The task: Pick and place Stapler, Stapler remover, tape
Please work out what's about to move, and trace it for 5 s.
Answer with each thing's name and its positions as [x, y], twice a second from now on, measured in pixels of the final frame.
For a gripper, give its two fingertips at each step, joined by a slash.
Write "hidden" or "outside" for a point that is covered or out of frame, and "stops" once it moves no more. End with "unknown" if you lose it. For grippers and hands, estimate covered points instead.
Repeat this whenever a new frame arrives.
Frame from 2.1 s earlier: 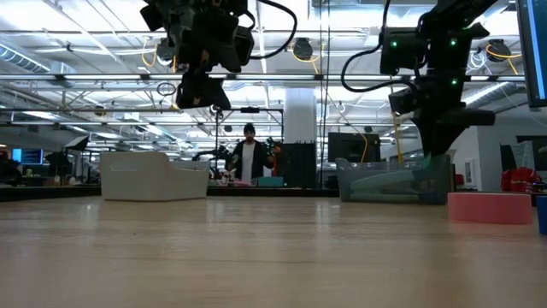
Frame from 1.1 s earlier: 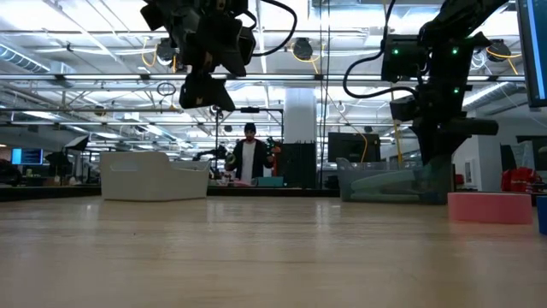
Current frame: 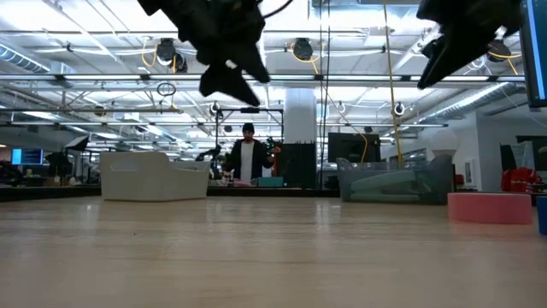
orange-red tape roll: hidden hidden hidden hidden hidden hidden hidden hidden [464, 11] hidden [312, 1]
robot's left gripper: [258, 104]/[268, 84] [274, 77]/[282, 52] [259, 65]/[259, 33] [220, 51]/[215, 16] [217, 51]/[210, 14] [217, 51]/[210, 14] [217, 53]/[213, 13] [216, 53]/[214, 11] [227, 34]/outside [237, 17]/outside outside
robot's right gripper: [426, 85]/[421, 88] [523, 62]/[507, 77] outside outside outside outside outside outside [424, 6]/[424, 12] outside [307, 17]/[307, 21]

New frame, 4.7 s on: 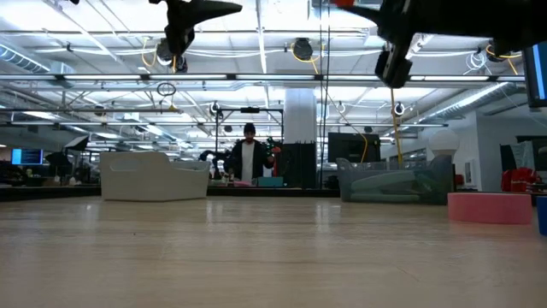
orange-red tape roll: [344, 1] [290, 2] [269, 5] [261, 3] [260, 4] [253, 5] [248, 4] [243, 8] [218, 47] [165, 86] [144, 104]
robot's left gripper: [241, 6]/outside outside outside outside outside outside outside outside [236, 27]/[237, 20] [179, 88]/[180, 85] [147, 107]/[148, 107]
robot's right gripper: outside/[339, 4] [290, 17]/[290, 21] [276, 14]/[276, 18] [267, 10]/[267, 14] [267, 16]/[267, 20] [258, 11]/[258, 15] [256, 15]/[256, 19] [255, 10]/[256, 20] [274, 34]/[274, 52] [285, 26]/[283, 44] [282, 21]/[280, 39]

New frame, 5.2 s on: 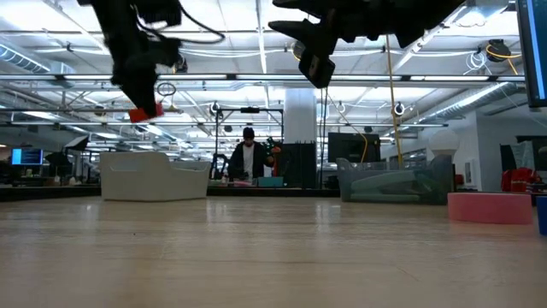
robot's left gripper: [153, 117]/[154, 117] [164, 161]/[165, 162] [167, 177]/[168, 177] [168, 187]/[169, 188] [170, 188]/[172, 189] [168, 182]/[172, 186] [185, 98]/[189, 87] [179, 11]/outside [176, 3]/outside [179, 12]/outside [180, 10]/outside
robot's right gripper: [276, 4]/[273, 23] [275, 1]/[272, 19] [271, 9]/[269, 25] [270, 6]/[268, 23] [270, 6]/[268, 23] [270, 6]/[268, 23] [269, 6]/[269, 24] [333, 40]/[335, 55] [465, 116]/[473, 122] [490, 151]/[499, 155] [484, 169]/[493, 171]

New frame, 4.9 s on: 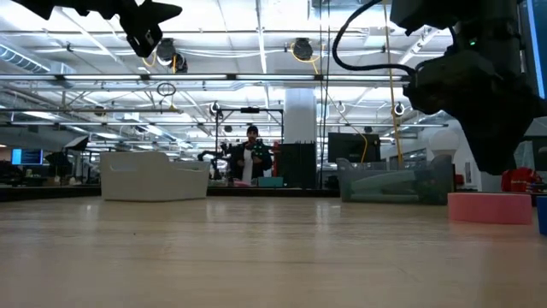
pink tape roll: [490, 208] [490, 208] [490, 208] [490, 208] [489, 209] [475, 182] [422, 133] [359, 78] [297, 23] [297, 23] [297, 18]
robot's left gripper: [180, 9]/outside [180, 11]/outside [179, 10]/outside [178, 14]/outside [177, 18]/outside [177, 18]/outside [189, 20]/outside [234, 8]/outside [275, 0]/outside [285, 14]/outside [285, 22]/outside
robot's right gripper: [484, 167]/[493, 169] [480, 167]/[490, 169] [474, 165]/[493, 170] [472, 168]/[491, 173] [491, 212]/[516, 218] [501, 210]/[507, 211] [330, 57]/[332, 62] [297, 37]/[298, 42] [294, 40]/[295, 45] [294, 39]/[294, 43] [294, 33]/[294, 38]

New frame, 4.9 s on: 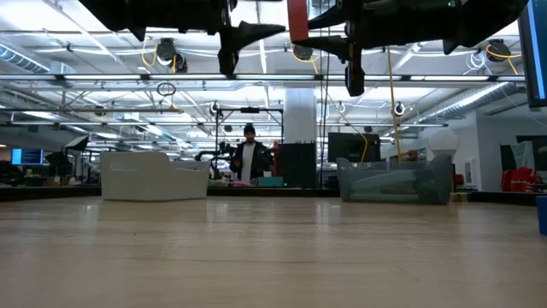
pink tape roll: [297, 17] [297, 22] [295, 21] [290, 17] [289, 16] [247, 68] [176, 119] hidden hidden hidden hidden
robot's left gripper: [284, 27]/outside [286, 10]/outside [286, 13]/outside [290, 5]/outside outside [262, 46]/[263, 41] [174, 120]/[176, 119] [158, 155]/[159, 155] [153, 179]/[153, 179] [149, 189]/[149, 190] [151, 188]/[151, 190]
robot's right gripper: [294, 33]/[294, 38] [294, 39]/[295, 44] [291, 30]/[292, 35] [289, 33]/[289, 38] [289, 33]/[289, 37] [312, 49]/[314, 78] [319, 37]/[317, 69] [308, 24]/[305, 54] [306, 31]/[303, 59] stops

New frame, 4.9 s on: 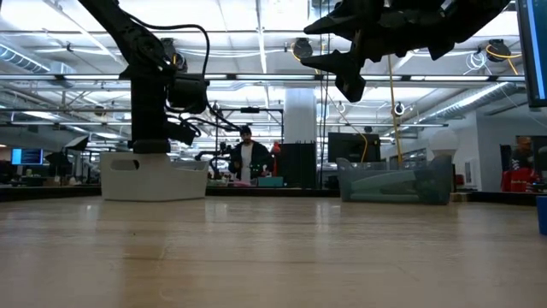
robot's left gripper: [151, 188]/[151, 190] [150, 187]/[150, 190] [188, 128]/[191, 127] [203, 46]/[203, 33] [180, 19]/outside [176, 34]/[169, 13] [178, 37]/[173, 17] [180, 39]/[175, 20] [179, 38]/[174, 19] [177, 35]/[171, 16] [176, 36]/[171, 15]
robot's right gripper: [305, 31]/[303, 60] [305, 31]/[303, 60] [309, 22]/[308, 54] [351, 23]/[349, 57] [482, 62]/[485, 97] outside outside outside outside outside outside

